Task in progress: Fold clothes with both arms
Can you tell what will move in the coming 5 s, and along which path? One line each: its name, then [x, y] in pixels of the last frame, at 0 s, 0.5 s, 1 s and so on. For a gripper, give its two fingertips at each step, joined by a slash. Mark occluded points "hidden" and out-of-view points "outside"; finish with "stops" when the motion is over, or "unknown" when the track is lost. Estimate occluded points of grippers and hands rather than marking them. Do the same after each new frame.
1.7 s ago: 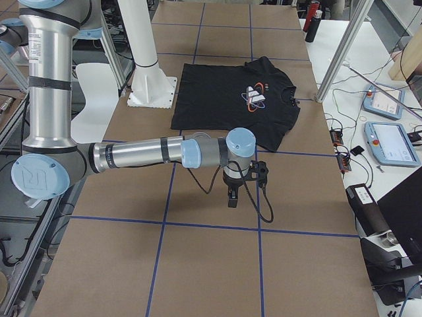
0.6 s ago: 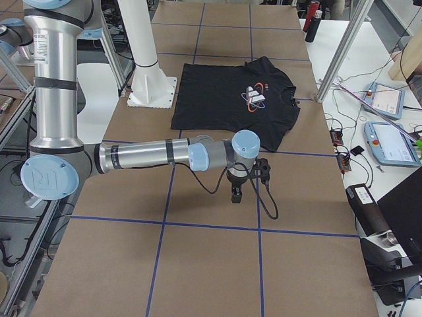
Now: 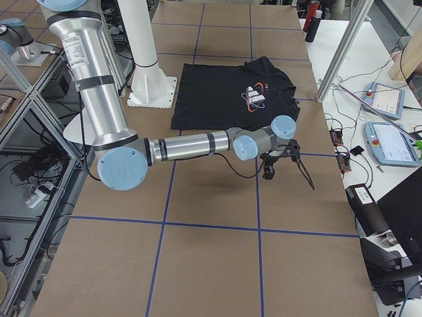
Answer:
robot's right gripper: [261, 159]/[264, 177] [270, 145]/[271, 161] [273, 143]/[274, 157] [273, 144]/[274, 156] [273, 148]/[273, 153] [273, 146]/[273, 146] [263, 147]/[263, 147] [265, 135]/[265, 135] [267, 116]/[267, 116] [266, 108]/[266, 108] [268, 107]/[268, 107]

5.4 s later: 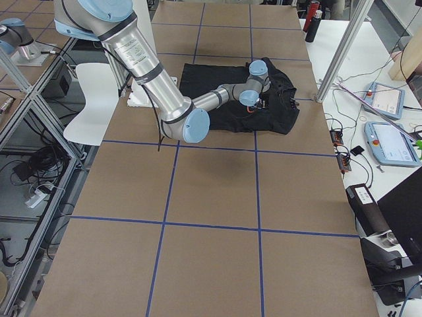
robot's left gripper: outside/[239, 1] [252, 8]/[248, 12] [256, 28]/[252, 33] [265, 44]/[262, 49] [266, 52]/[264, 56] [267, 56]/[266, 58] [266, 57]/[265, 60] [266, 58]/[265, 60] [265, 59]/[265, 60] [266, 56]/[266, 56] [263, 61]/[263, 61]
robot's right gripper: [267, 104]/[266, 109] [256, 99]/[254, 112] [244, 101]/[242, 115] [238, 105]/[234, 119] stops

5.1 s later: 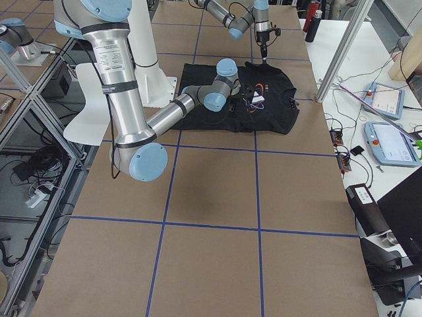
robot's left gripper: [264, 64]/[264, 64] [268, 72]/[268, 72] [265, 71]/[265, 73] [251, 59]/[252, 60] [246, 56]/[248, 57] [246, 57]/[247, 58] [245, 58]/[247, 59] stops
robot's right gripper: [239, 102]/[234, 116] [239, 102]/[235, 117] [239, 100]/[234, 115] [231, 99]/[222, 112] [205, 110]/[195, 121] [190, 116]/[180, 125] [181, 120]/[172, 129] [178, 123]/[170, 131] stops

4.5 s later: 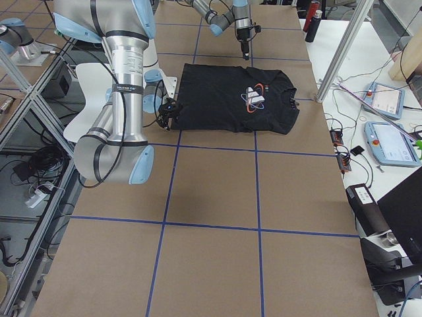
robot's left gripper: [244, 59]/[246, 61] [244, 60]/[246, 62] [244, 60]/[246, 62] [236, 58]/[239, 59] [218, 56]/[221, 58] [202, 58]/[205, 62] [189, 63]/[193, 67] [186, 62]/[189, 67] [184, 63]/[187, 67] [184, 65]/[185, 67] [184, 63]/[184, 63]

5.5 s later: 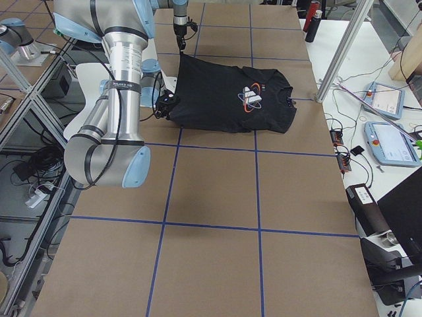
black printed T-shirt: [231, 96] [231, 95] [237, 94] [245, 94] [252, 94] [256, 95] [259, 96] stops
robot's left gripper: [181, 56]/[181, 56] [183, 46]/[183, 46] [202, 39]/[202, 39] [227, 42]/[227, 42] [245, 45]/[245, 45] [255, 49]/[255, 49] [260, 50]/[260, 50] [265, 54]/[265, 54] [267, 56]/[267, 56] stops
robot's right gripper: [168, 119]/[168, 120] [172, 112]/[172, 113] [191, 106]/[191, 106] [220, 103]/[220, 103] [244, 108]/[244, 108] [266, 110]/[266, 110] [279, 115]/[279, 115] [280, 123]/[280, 123] [280, 126]/[280, 126] stops

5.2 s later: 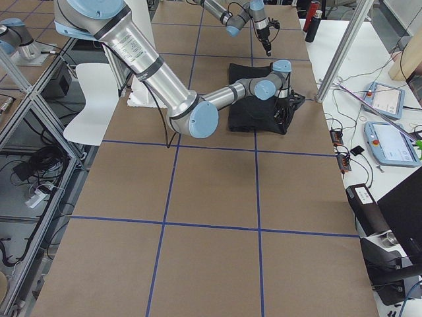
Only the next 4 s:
robot's right gripper: [284, 123]/[281, 126] [280, 117]/[273, 124] [253, 114]/[245, 122] [236, 118]/[227, 126] [234, 119]/[225, 127] [234, 121]/[225, 128] [234, 121]/[226, 128] [232, 124]/[229, 127] [231, 123]/[231, 123]

